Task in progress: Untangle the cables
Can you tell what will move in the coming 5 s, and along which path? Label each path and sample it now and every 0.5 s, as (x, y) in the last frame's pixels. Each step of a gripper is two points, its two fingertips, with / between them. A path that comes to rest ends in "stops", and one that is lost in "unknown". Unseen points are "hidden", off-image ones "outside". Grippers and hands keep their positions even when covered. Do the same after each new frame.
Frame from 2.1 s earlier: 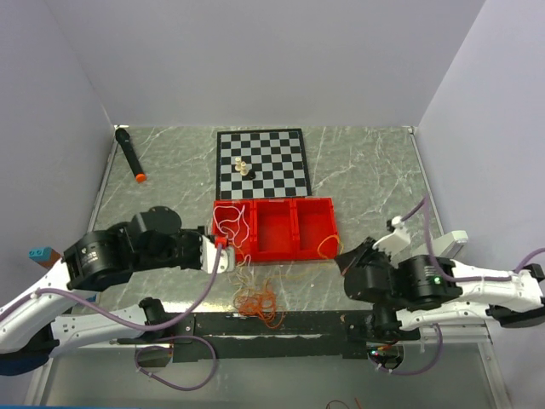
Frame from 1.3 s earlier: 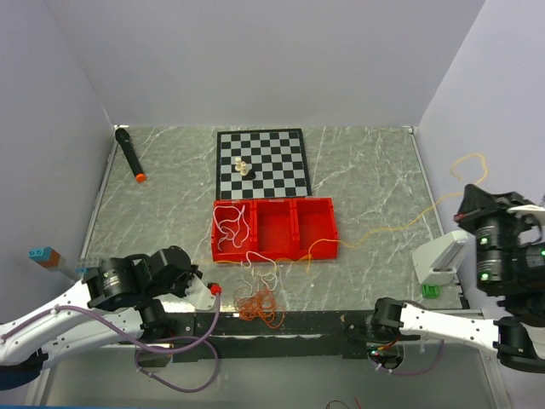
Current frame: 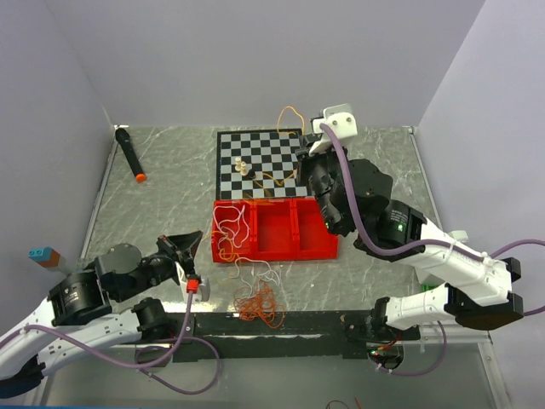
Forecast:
yellow cable: (260, 196) (277, 213) (256, 205) (251, 216) (242, 226) (239, 227) (238, 225) (254, 230) (274, 229) (274, 235) (275, 235)
robot's left gripper: (203, 234)/(203, 234) (204, 217)/(204, 217) (201, 205)/(201, 205) (200, 203)/(200, 203) (197, 196)/(197, 196) (198, 193)/(198, 193) (200, 194)/(200, 194) (228, 203)/(228, 203) (264, 200)/(264, 200) (274, 204)/(274, 204) (265, 209)/(265, 209)
robot's right gripper: (301, 135)/(301, 135) (296, 148)/(296, 148) (296, 140)/(296, 140) (285, 161)/(285, 161) (279, 203)/(279, 203) (275, 229)/(275, 229) (271, 209)/(271, 209) (269, 218)/(288, 216) (320, 197)/(341, 203) (333, 216)/(353, 223) (335, 216)/(356, 223)

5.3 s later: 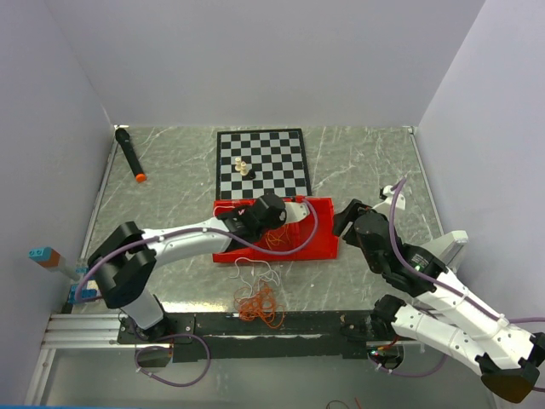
white cable: (256, 273) (256, 273) (256, 273) (256, 273) (256, 273) (254, 262) (255, 247) (254, 242) (242, 249) (240, 245) (232, 223)
orange cable: (258, 306) (258, 306) (258, 306) (258, 306) (258, 306) (260, 298) (259, 279) (255, 267) (251, 273) (248, 273) (243, 258)
orange cable: (260, 307) (260, 307) (260, 307) (260, 307) (260, 307) (262, 299) (261, 282) (256, 272) (252, 278) (249, 278) (244, 263)
robot's left gripper: (264, 209)/(264, 209) (273, 214)/(279, 226) (248, 183)/(269, 206) (219, 193)/(238, 218) (217, 213)/(231, 238) (216, 211)/(228, 228) (213, 202)/(230, 224) (229, 202)/(243, 234) (246, 211)/(251, 246) (252, 226)/(252, 226) (242, 200)/(242, 200)
robot's right gripper: (335, 216)/(355, 223) (335, 218)/(355, 224) (336, 220)/(356, 227) (277, 272)/(294, 266) (267, 283)/(276, 278) (266, 260)/(266, 260) (262, 222)/(262, 222) (255, 221)/(255, 221) (244, 228)/(244, 228) (239, 232)/(242, 228) (279, 257)/(299, 242)

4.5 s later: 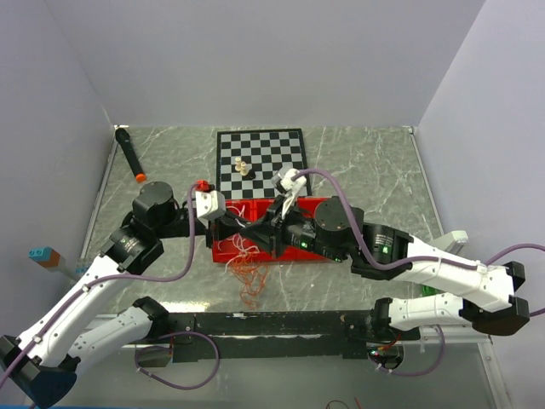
white cable: (240, 245) (233, 223) (230, 217) (225, 197) (228, 187) (234, 199) (238, 218) (239, 229) (237, 228) (234, 224) (234, 224)
orange cable: (249, 273) (244, 258) (232, 281) (226, 293) (241, 290) (255, 287) stops
orange cable: (250, 279) (244, 263) (232, 283) (226, 293) (241, 290) (255, 287) stops
robot's left gripper: (251, 226)/(251, 226) (243, 201)/(243, 201) (240, 198)/(240, 198) (223, 163)/(223, 163) (226, 161)/(226, 161) (232, 174)/(232, 174) (232, 201)/(232, 201) (236, 213)/(239, 216) (228, 200)/(247, 220) (218, 204)/(237, 232) (244, 268)/(242, 298)
robot's right gripper: (240, 231)/(240, 230) (280, 255)/(300, 239) (237, 281)/(257, 258) (228, 285)/(250, 266) (241, 279)/(246, 276) (279, 282)/(283, 281) (282, 280)/(285, 279) (281, 278)/(285, 277) (279, 280)/(284, 278) (263, 279)/(273, 275) (263, 278)/(269, 276)

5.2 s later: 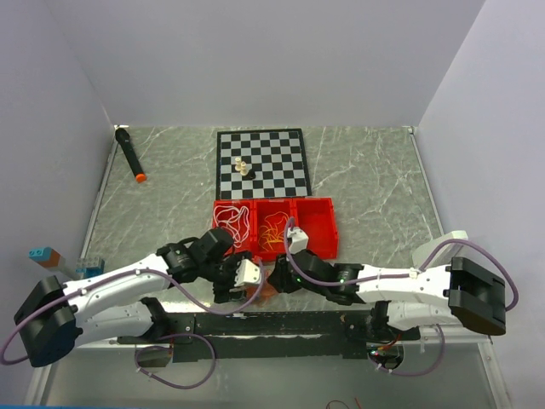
orange cable: (257, 287) (257, 287) (258, 285) (258, 277) (254, 267) (248, 243) (232, 215) (209, 183) (179, 174) (171, 185) (191, 207)
orange cable: (257, 287) (257, 287) (258, 285) (258, 279) (255, 279) (249, 278) (240, 273) (247, 278) (254, 288) (266, 298) (265, 302)
robot's left gripper: (245, 275)/(241, 300) (246, 280)/(245, 289) (253, 268)/(253, 268) (254, 246)/(254, 246) (248, 225)/(248, 225) (243, 194)/(243, 194) (230, 168)/(230, 168) (174, 101)/(175, 102) (103, 60)/(103, 60) (39, 36)/(39, 36) (145, 87)/(145, 87)
robot's right gripper: (268, 279)/(273, 277) (273, 278)/(277, 276) (277, 275)/(283, 273) (276, 269)/(292, 262) (264, 269)/(281, 259) (243, 264)/(260, 251) (228, 260)/(243, 250) (245, 285)/(257, 277) (255, 297)/(267, 290) (271, 310)/(287, 300) (264, 294)/(281, 279)

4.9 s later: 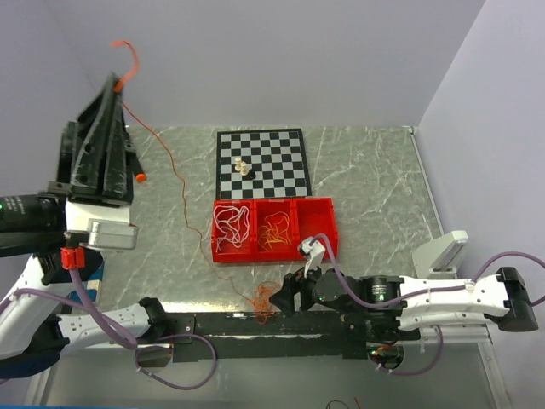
orange cable: (187, 209) (203, 201) (206, 200) (208, 229) (269, 234) (284, 232) (288, 232) (288, 231) (284, 228) (308, 221) (320, 219)
orange cable: (266, 301) (265, 306) (265, 304) (265, 293) (289, 270) (285, 272) (290, 272) (290, 269) (277, 266) (300, 265) (313, 268)
robot's left gripper: (123, 75)/(123, 75) (159, 92)/(159, 92) (160, 92)/(160, 92) (156, 104)/(185, 123) (219, 171)/(243, 209) (240, 220)/(249, 258) (261, 249)/(261, 260) (271, 245)/(270, 274) (271, 264)/(271, 265) (265, 266)/(265, 266) (267, 242)/(270, 280)
robot's right gripper: (270, 298)/(287, 285) (233, 289)/(250, 267) (219, 273)/(229, 261) (234, 248)/(234, 248) (267, 197)/(267, 197) (264, 179)/(264, 179) (263, 178)/(263, 178) (261, 179)/(261, 179) (259, 180)/(259, 180) (293, 161)/(293, 161) (302, 153)/(302, 153)

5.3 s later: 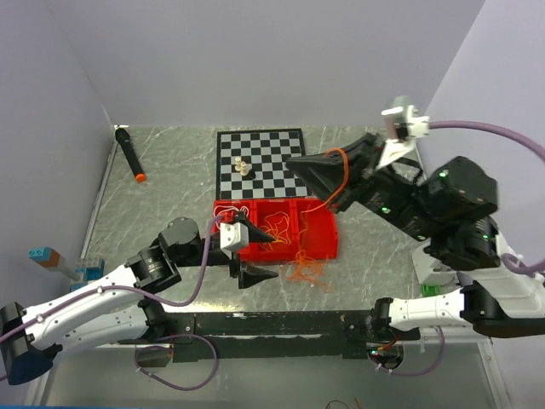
orange cable: (313, 222) (289, 220) (300, 221) (288, 211) (312, 204) (313, 196) (316, 197) (317, 204) (317, 216) (317, 224) (318, 230)
orange cable: (307, 269) (275, 273) (302, 274) (284, 284) (278, 285) stops
robot's left gripper: (275, 241)/(278, 274) (272, 260)/(272, 268) (269, 254)/(270, 272) (269, 252)/(270, 282) (265, 260)/(266, 284) (262, 256)/(262, 270) (257, 231)/(261, 270) (256, 227)/(261, 266) stops
robot's right gripper: (283, 159)/(283, 159) (263, 163)/(263, 163) (269, 157)/(269, 157) (259, 155)/(259, 155) (277, 127)/(277, 127) (306, 128)/(306, 128) (318, 135)/(318, 135) (326, 146)/(326, 146) (327, 161)/(327, 161) (328, 190)/(328, 190) (327, 218)/(327, 218)

